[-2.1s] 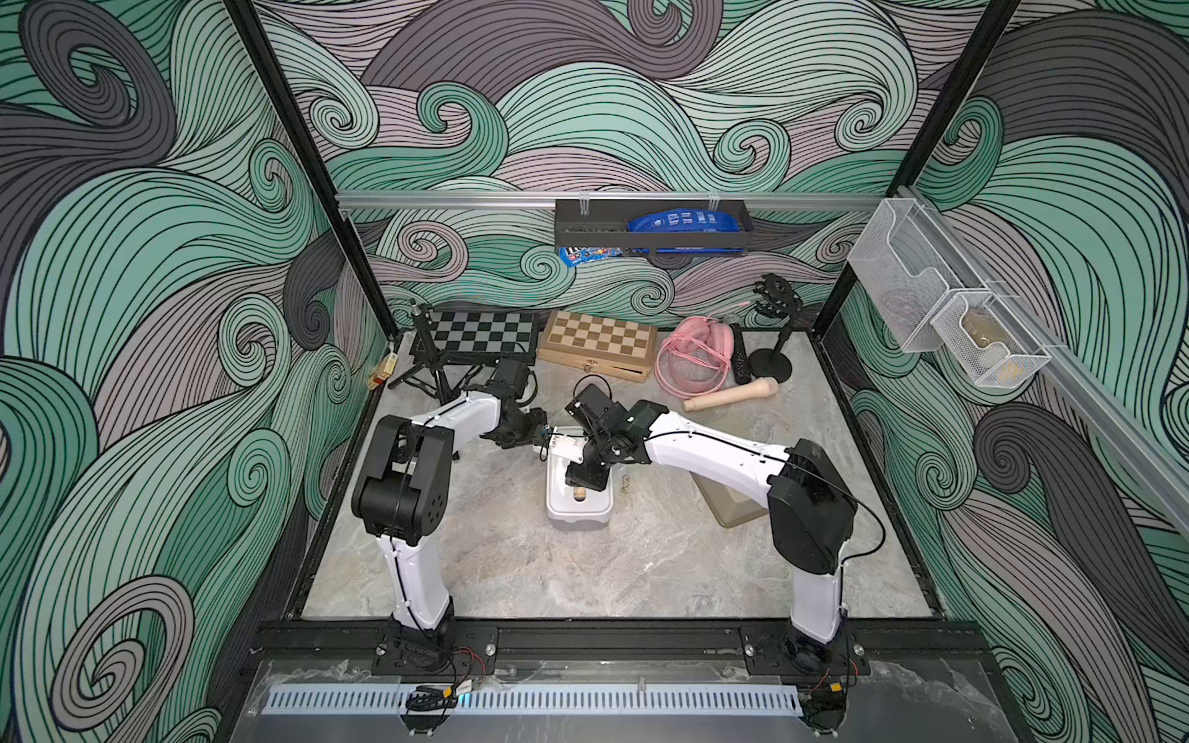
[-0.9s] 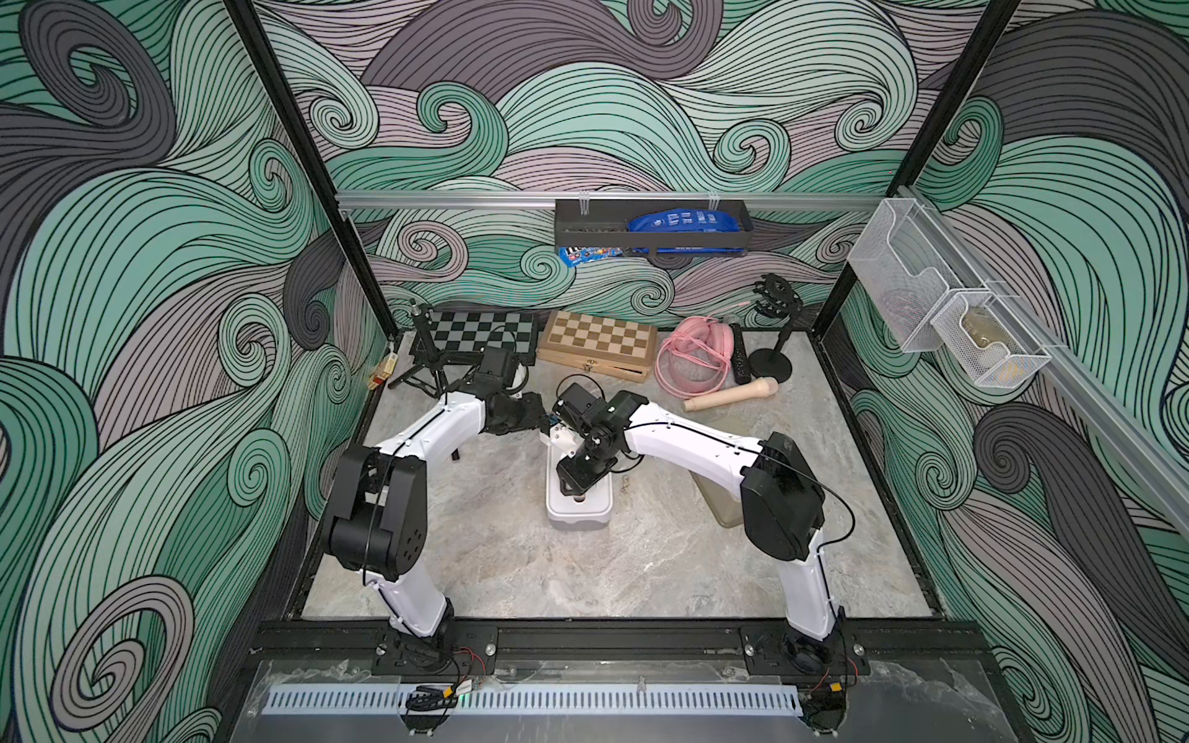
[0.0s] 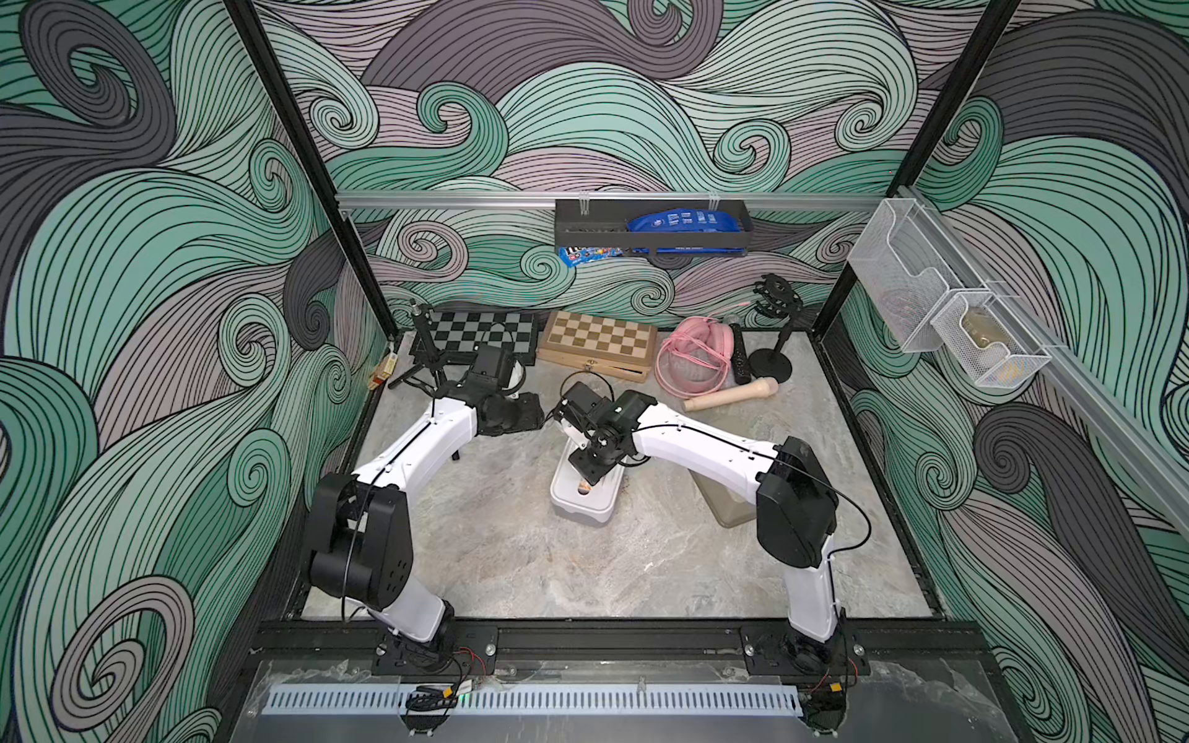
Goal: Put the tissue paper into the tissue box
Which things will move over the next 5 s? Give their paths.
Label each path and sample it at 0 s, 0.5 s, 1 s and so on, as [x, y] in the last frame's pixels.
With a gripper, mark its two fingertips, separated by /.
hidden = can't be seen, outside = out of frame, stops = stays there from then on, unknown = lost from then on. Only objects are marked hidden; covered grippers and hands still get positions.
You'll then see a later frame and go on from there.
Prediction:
robot's left gripper: [517, 422]/[543, 417] [515, 424]/[542, 420] [515, 424]/[542, 420] [513, 423]/[540, 420] [513, 420]/[537, 412] [530, 433]/[553, 425] [549, 437]/[571, 432] [550, 435]/[572, 430] [553, 435]/[575, 430] [553, 435]/[575, 430] [540, 420]/[565, 415]

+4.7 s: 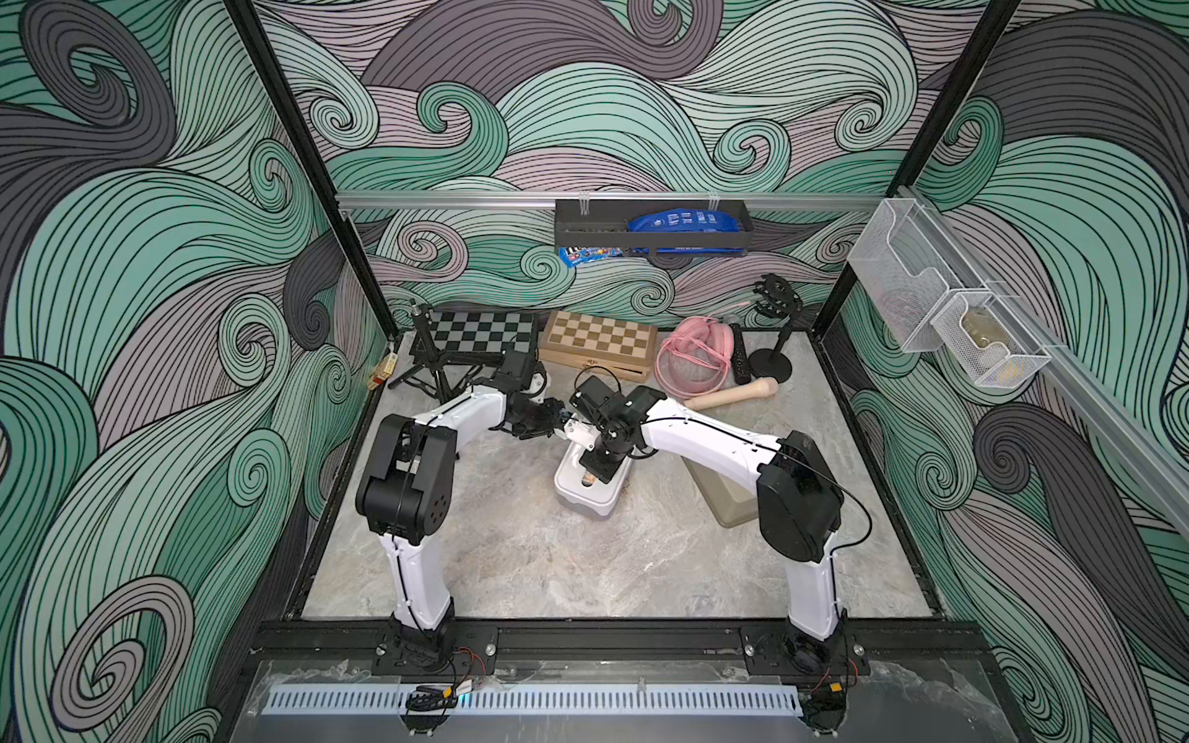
robot's left gripper: [548, 431]/[572, 426] [536, 426]/[561, 422] [532, 446]/[558, 443] [533, 447]/[559, 444] [531, 449]/[557, 446] [531, 441]/[557, 439] [545, 456]/[569, 456] [547, 469]/[572, 471] [553, 467]/[577, 470] [559, 464]/[581, 466] [563, 464]/[584, 465]

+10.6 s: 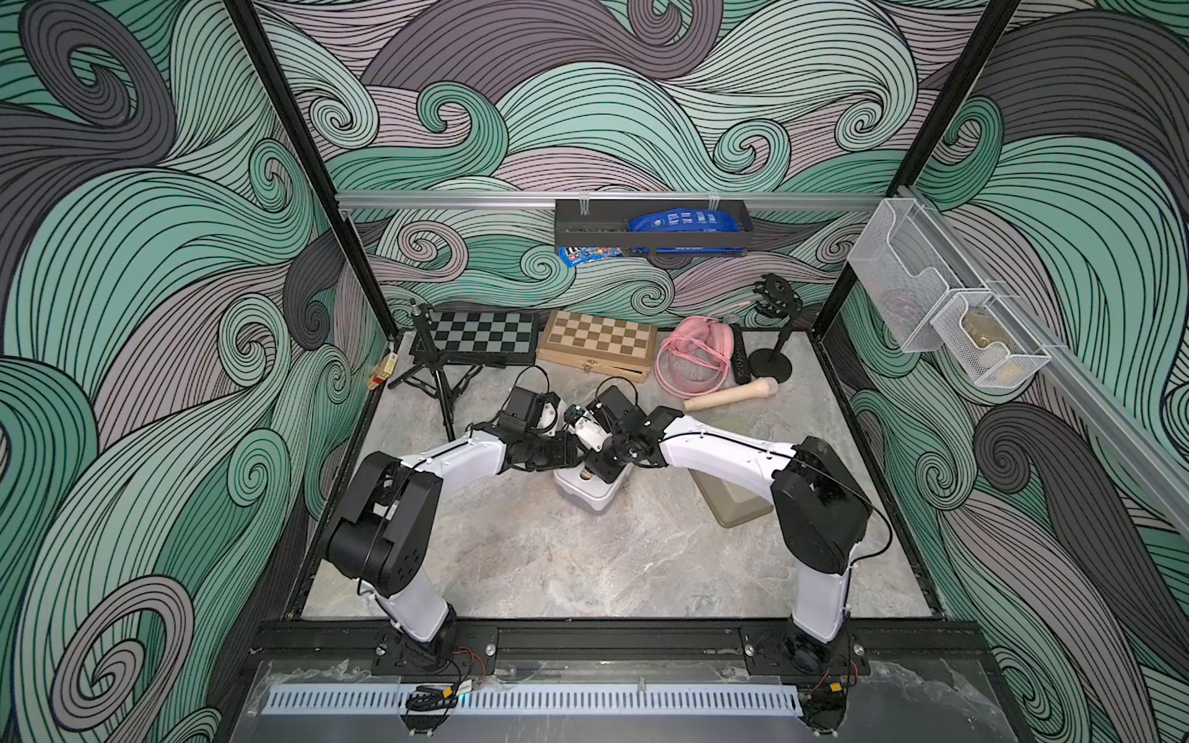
robot's left gripper: [566, 467]/[585, 464] [564, 464]/[584, 461] [564, 463]/[583, 460] [563, 462]/[583, 458] [534, 460]/[561, 454] [505, 466]/[532, 457] [530, 491]/[556, 484] [452, 406]/[500, 397] [428, 441]/[474, 430] [431, 430]/[477, 420] [431, 427]/[476, 417]
robot's right gripper: [588, 473]/[600, 459] [589, 467]/[589, 466] [589, 459]/[590, 459] [611, 455]/[612, 454] [649, 462]/[668, 459] [629, 454]/[649, 448] [623, 446]/[644, 439] [744, 392]/[795, 399] [772, 425]/[820, 439] [762, 416]/[810, 423] [751, 416]/[798, 418]

